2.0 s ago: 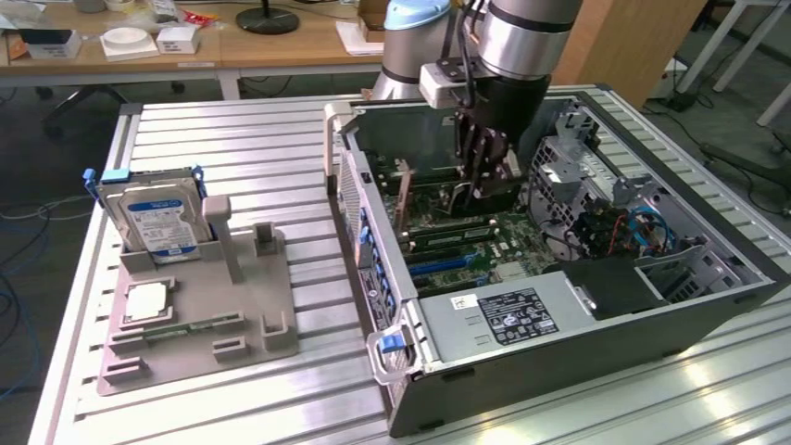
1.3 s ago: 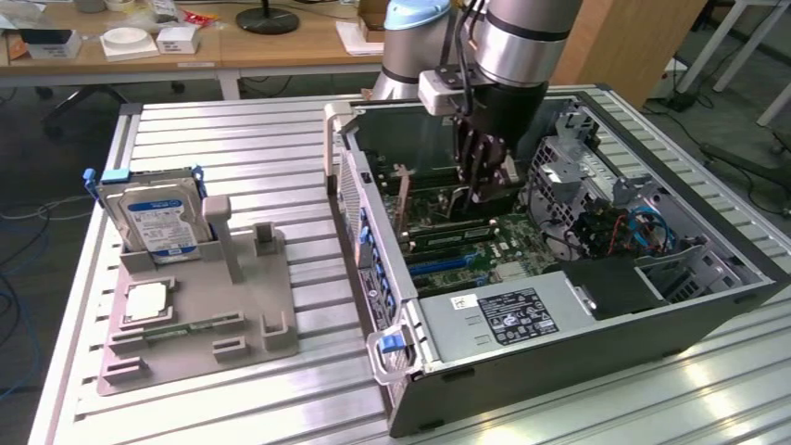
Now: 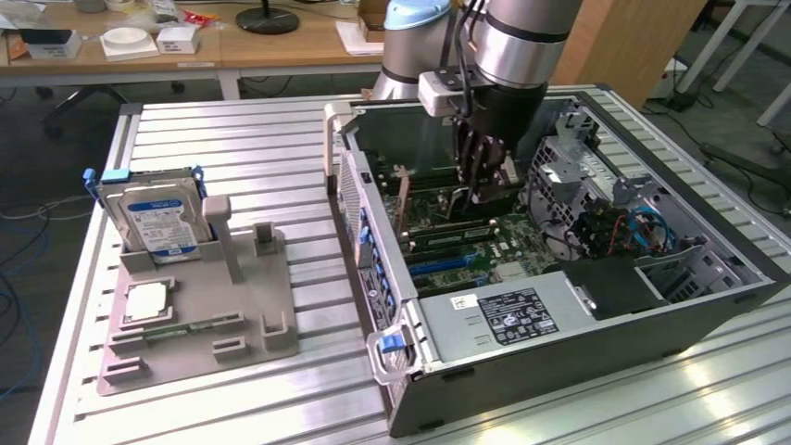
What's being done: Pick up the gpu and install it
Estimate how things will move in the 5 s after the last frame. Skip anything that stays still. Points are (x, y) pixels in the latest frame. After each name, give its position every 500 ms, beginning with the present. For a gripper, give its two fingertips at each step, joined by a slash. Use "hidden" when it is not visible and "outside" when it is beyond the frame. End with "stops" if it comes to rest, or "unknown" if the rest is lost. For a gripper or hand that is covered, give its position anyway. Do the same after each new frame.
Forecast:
graphics card with metal bracket: (457, 206) (457, 209) (456, 211) (456, 212) (455, 216) (453, 219) (452, 222) (452, 224) stops
gripper: (464, 204)/(470, 213) (463, 207)/(469, 216) (464, 208)/(469, 218) (464, 210)/(469, 220) (463, 213)/(469, 222) (459, 217)/(465, 226) (458, 220)/(463, 229) (459, 223)/(464, 232) (459, 226)/(464, 235) stops

